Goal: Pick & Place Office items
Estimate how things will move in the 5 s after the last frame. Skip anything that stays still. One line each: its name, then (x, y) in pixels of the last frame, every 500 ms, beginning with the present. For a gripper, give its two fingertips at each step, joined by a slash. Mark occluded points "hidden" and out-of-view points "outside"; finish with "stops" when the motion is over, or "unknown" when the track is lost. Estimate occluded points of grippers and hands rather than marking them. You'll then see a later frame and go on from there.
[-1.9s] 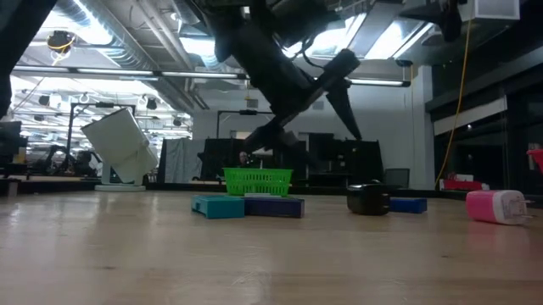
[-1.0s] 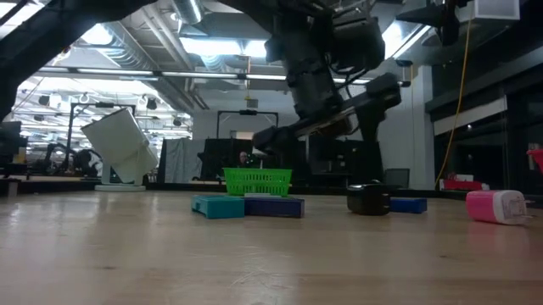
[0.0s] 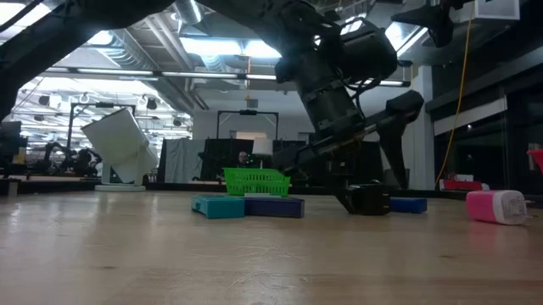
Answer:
black charger: (368, 200) (367, 200) (377, 187) (395, 132) (387, 86) (361, 85) (322, 100) (303, 100) (269, 111) (241, 116) hidden
robot's left gripper: (348, 218)/(400, 199) (343, 225)/(373, 216) (370, 210)/(394, 199) (390, 139)/(410, 122) (382, 99)/(398, 82) (361, 92)/(372, 80) (322, 107)/(330, 100) (308, 110)/(315, 105) (264, 129)/(271, 124) (245, 123)/(252, 118) (256, 159)/(263, 155)
robot's right gripper: outside/(391, 24) outside/(391, 24) outside/(391, 24) outside/(391, 24) outside/(391, 25) outside/(391, 25) (389, 1)/(392, 28) (388, 5)/(392, 32) (386, 10)/(391, 38) (372, 22)/(379, 48) (369, 16)/(376, 43)

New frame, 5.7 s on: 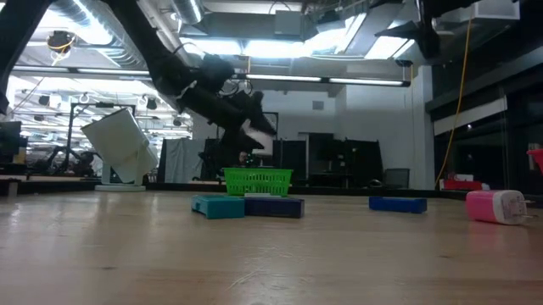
pink and white charger: (496, 207) (496, 207) (496, 207) (496, 207) (496, 207) (496, 207) (496, 207) (496, 207) (493, 207) (482, 207) hidden
robot's left gripper: (266, 148)/(278, 136) (309, 100)/(314, 71) (304, 106)/(312, 73) (298, 109)/(311, 88) (281, 124)/(293, 112) (284, 121)/(290, 106) (286, 118)/(291, 104) (285, 120)/(290, 105) (285, 120)/(291, 105) (285, 121)/(290, 106) (291, 113)/(297, 96)
robot's right gripper: (369, 13)/(375, 40) (369, 1)/(373, 28) outside/(371, 22) (371, 2)/(375, 30) (433, 97)/(460, 118) (469, 131)/(521, 142) (472, 173)/(522, 178) (473, 198)/(521, 198) (469, 233)/(512, 231) (467, 231)/(492, 231) (370, 133)/(390, 143)

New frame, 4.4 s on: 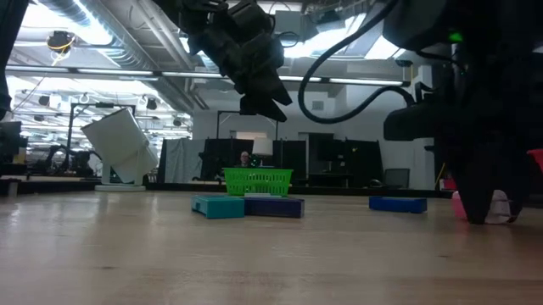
robot's left gripper: (285, 121)/(290, 106) (291, 114)/(297, 98) (299, 55)/(290, 32) outside outside outside outside outside outside outside outside
robot's right gripper: (469, 231)/(494, 231) (394, 168)/(416, 176) outside/(324, 10) outside outside outside outside outside outside outside outside

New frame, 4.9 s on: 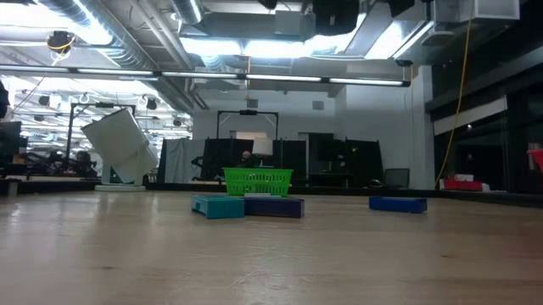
small blue box: (398, 204) (398, 204) (398, 204) (398, 204) (398, 204) (398, 204) (398, 204) (392, 204) (388, 204) (386, 203) (377, 199)
robot's left gripper: outside (268, 61)/(268, 60) (251, 143)/(253, 144) (238, 165)/(241, 167) (238, 158)/(246, 160) (278, 84)/(289, 72) (254, 78)/(270, 69) (218, 37)/(233, 24) (197, 30)/(208, 12) (193, 31)/(202, 12) (193, 31)/(202, 12)
robot's right gripper: outside (307, 12)/(326, 68) (298, 74)/(327, 107) (300, 73)/(327, 107) (300, 74)/(326, 107) (351, 121)/(378, 138) (393, 191)/(408, 190) (392, 203)/(404, 201) (369, 196)/(392, 198) (367, 227)/(393, 224) (375, 226)/(387, 225)

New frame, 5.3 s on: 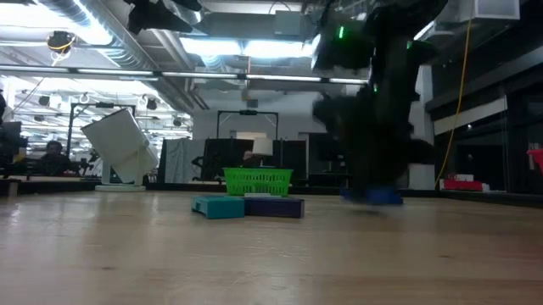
small blue box: (372, 196) (290, 65) hidden hidden hidden hidden hidden hidden hidden hidden hidden
red plastic basket: (538, 161) (538, 161) (538, 161) (538, 161) (531, 176) stops
robot's left gripper: (193, 31)/(202, 13) (194, 30)/(202, 12) (195, 29)/(202, 10) (195, 29)/(202, 10) (195, 29)/(202, 10) (195, 29)/(202, 10) (195, 29)/(202, 11) (197, 35)/(203, 17) (177, 48)/(184, 34) (173, 44)/(180, 30) (173, 45)/(179, 30)
robot's right gripper: (355, 206)/(369, 210) (299, 16)/(309, 46) outside outside outside (294, 60)/(321, 96) (284, 123)/(305, 143) (248, 167)/(273, 176) (247, 184)/(273, 192) (243, 200)/(278, 209) (253, 217)/(283, 222)

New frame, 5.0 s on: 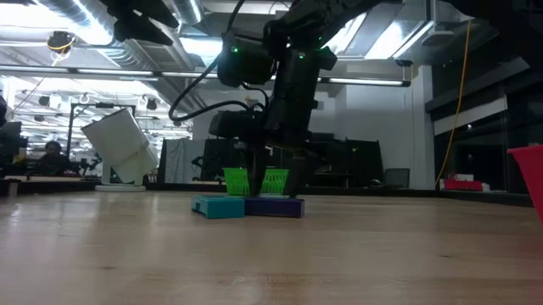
small white box: (269, 199) (270, 199) (227, 93) (450, 19) hidden hidden hidden hidden hidden hidden hidden
robot's left gripper: (173, 45)/(179, 30) (173, 45)/(179, 30) (173, 45)/(179, 30) (173, 45)/(179, 30) (173, 45)/(180, 29) (175, 43)/(181, 25) (175, 42)/(181, 23) (174, 43)/(180, 24) (174, 43)/(180, 24) (176, 46)/(182, 28) (180, 54)/(187, 38)
robot's right gripper: (253, 217)/(283, 222) (248, 208)/(269, 212) (205, 99)/(225, 112) (394, 37)/(411, 55) outside outside (324, 19)/(361, 41) (225, 34)/(241, 52) (257, 131)/(266, 142) (271, 169)/(284, 183) (251, 178)/(268, 191)

